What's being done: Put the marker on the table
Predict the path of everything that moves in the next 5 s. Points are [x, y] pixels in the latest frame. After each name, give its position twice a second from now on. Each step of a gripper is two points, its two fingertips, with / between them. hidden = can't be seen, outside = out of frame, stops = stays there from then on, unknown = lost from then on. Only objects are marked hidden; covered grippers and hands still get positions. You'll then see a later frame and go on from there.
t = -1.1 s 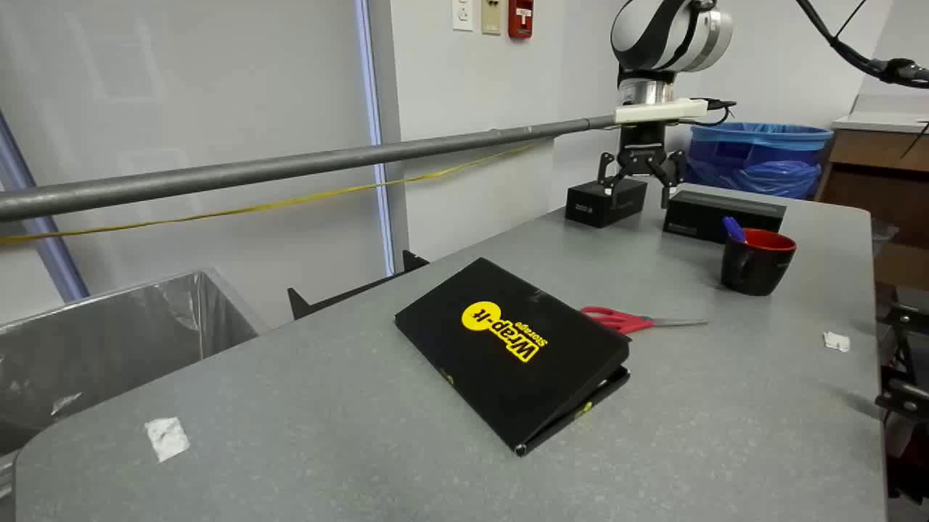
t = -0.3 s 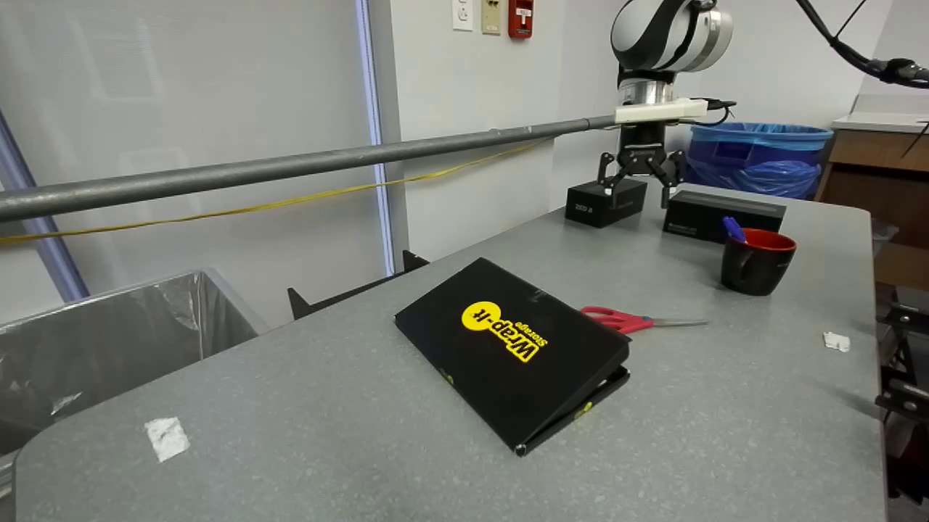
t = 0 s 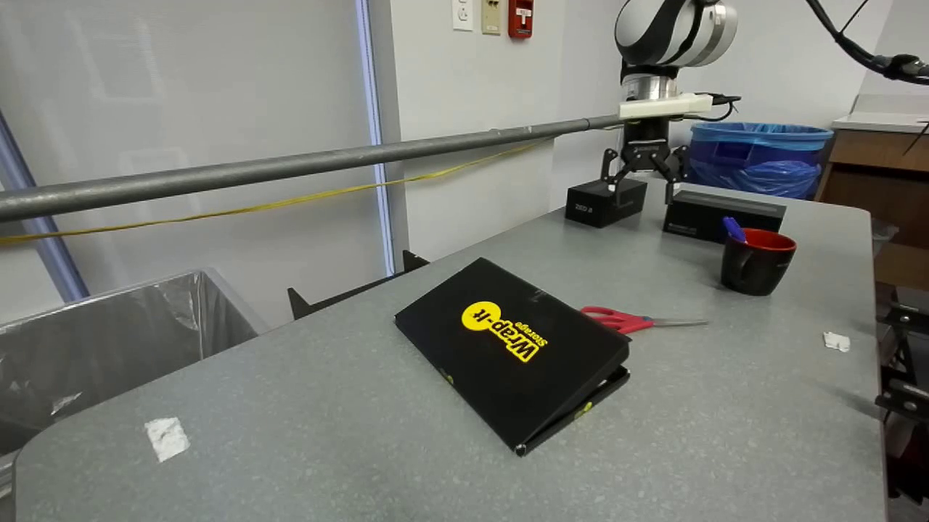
marker with blue cap: [746, 246] [746, 246] [746, 246] [746, 246] [746, 246] [746, 246] [746, 246] [746, 246] [746, 246] [744, 235] [730, 204]
gripper: [669, 204]/[620, 205] [713, 181]/[662, 191] [769, 173]/[718, 192] [776, 174]/[725, 194] [773, 179]/[723, 200] [764, 196]/[715, 220] [747, 210]/[698, 235] [747, 218]/[697, 244] [753, 226]/[720, 244] [743, 224]/[734, 229] [737, 187]/[728, 192]

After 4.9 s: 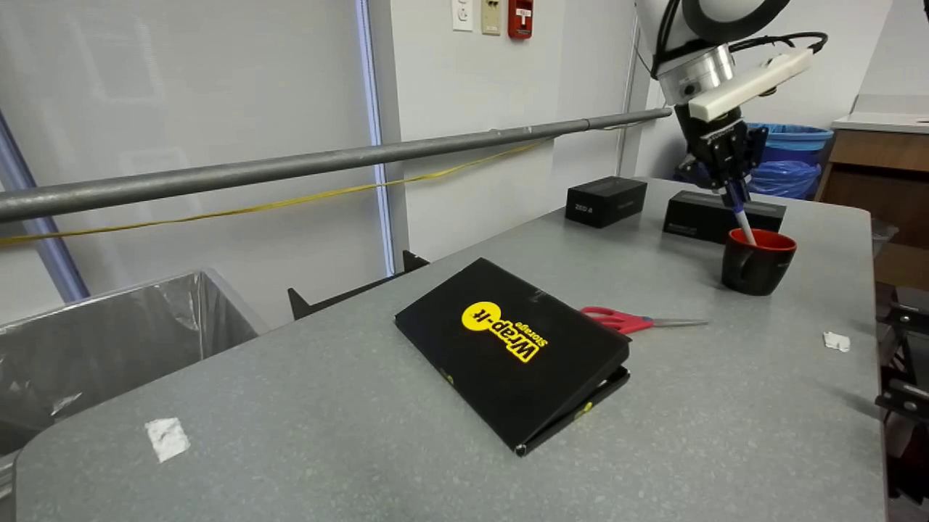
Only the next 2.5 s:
marker with blue cap: [742, 216] [695, 173] [624, 181] [620, 229] [626, 260] [621, 264]
gripper: [742, 201]/[733, 205] [698, 144]/[689, 146] [633, 166]/[625, 168] [629, 227]/[621, 229] [645, 234]/[615, 242] [659, 220]/[610, 229]

